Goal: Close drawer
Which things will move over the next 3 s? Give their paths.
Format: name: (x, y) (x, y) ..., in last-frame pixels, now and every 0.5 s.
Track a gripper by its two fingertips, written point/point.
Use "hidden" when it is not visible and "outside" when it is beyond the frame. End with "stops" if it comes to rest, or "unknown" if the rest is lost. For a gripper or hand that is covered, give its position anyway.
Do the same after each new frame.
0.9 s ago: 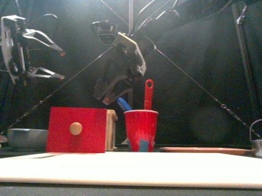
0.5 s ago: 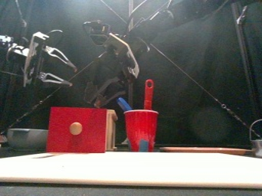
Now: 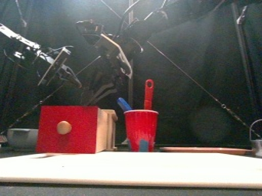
red wooden drawer with knob: (72, 129) (73, 129) (73, 129) (77, 129) (81, 130) (85, 130) (87, 131)
left gripper: (81, 86)/(79, 87) (88, 97)/(86, 99) (90, 110)/(88, 111) (90, 112)/(88, 113) (90, 113)/(88, 113) (90, 112)/(88, 113) (90, 110)/(88, 111)
right gripper: (81, 107)/(85, 108) (83, 88)/(86, 91) (70, 108)/(75, 109) (72, 116)/(76, 117) (74, 119)/(77, 120) (77, 122)/(79, 123) (76, 121)/(79, 121)

